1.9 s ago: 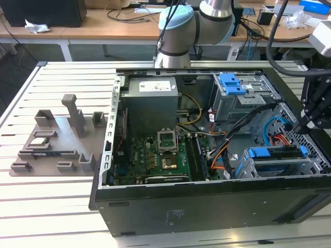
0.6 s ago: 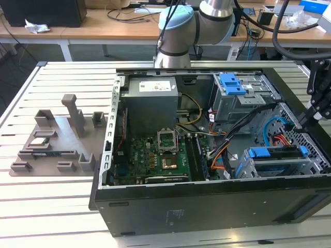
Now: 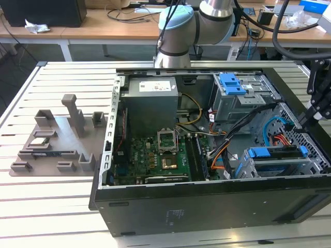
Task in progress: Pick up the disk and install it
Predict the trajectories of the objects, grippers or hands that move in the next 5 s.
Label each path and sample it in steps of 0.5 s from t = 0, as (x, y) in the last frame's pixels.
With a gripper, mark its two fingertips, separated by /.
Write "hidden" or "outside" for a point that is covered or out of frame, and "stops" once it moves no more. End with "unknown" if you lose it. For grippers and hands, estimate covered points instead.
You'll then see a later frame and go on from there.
blue SATA cable: (275, 128) (275, 128) (275, 128) (275, 128) (274, 128) (274, 128) (274, 128) (273, 130) (272, 132) stops
black robot gripper: (299, 121)/(304, 126) (297, 117)/(306, 129) (293, 115)/(302, 131) (285, 117)/(295, 132) (285, 121)/(293, 132) (285, 124)/(290, 131) (284, 127)/(289, 131) (283, 130)/(288, 135) (281, 136)/(285, 141) (279, 140)/(283, 145) (277, 142)/(281, 147)

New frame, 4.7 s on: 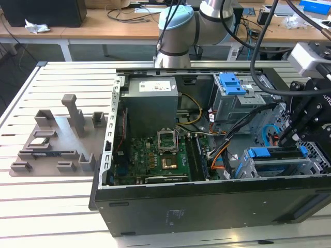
black robot gripper: (278, 142)/(282, 146) (277, 143)/(281, 148) (276, 144)/(280, 149) (275, 144)/(279, 149) (275, 145)/(279, 150) (277, 140)/(282, 148) (278, 139)/(283, 147) (278, 141)/(281, 145) (276, 143)/(280, 146) (278, 142)/(282, 145) (284, 133)/(288, 136)

